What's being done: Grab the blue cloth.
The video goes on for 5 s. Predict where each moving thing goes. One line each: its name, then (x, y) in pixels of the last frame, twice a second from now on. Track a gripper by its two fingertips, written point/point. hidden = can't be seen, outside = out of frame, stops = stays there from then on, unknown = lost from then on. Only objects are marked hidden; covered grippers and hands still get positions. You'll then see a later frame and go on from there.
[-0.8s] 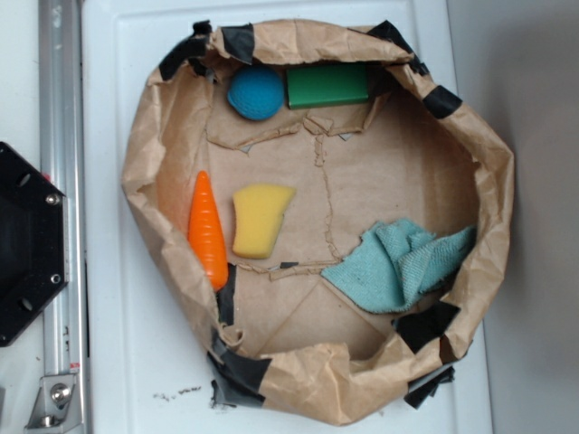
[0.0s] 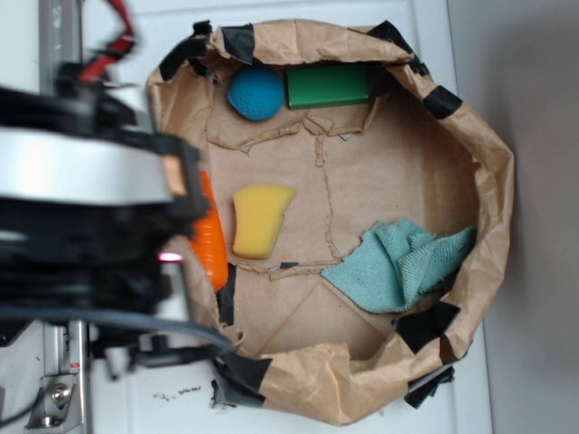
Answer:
light blue cloth: (399, 266) (399, 266) (399, 266) (399, 266) (401, 266) (399, 259) (381, 234) (375, 208) (375, 203) stops
black robot gripper: (140, 136)/(163, 285) (296, 148)/(297, 284) (371, 149)/(360, 250) (393, 195)/(377, 275) (397, 234)/(389, 270) (388, 241)/(385, 256) (359, 217)/(355, 234) (339, 179)/(334, 198) (337, 169)/(332, 190) stops

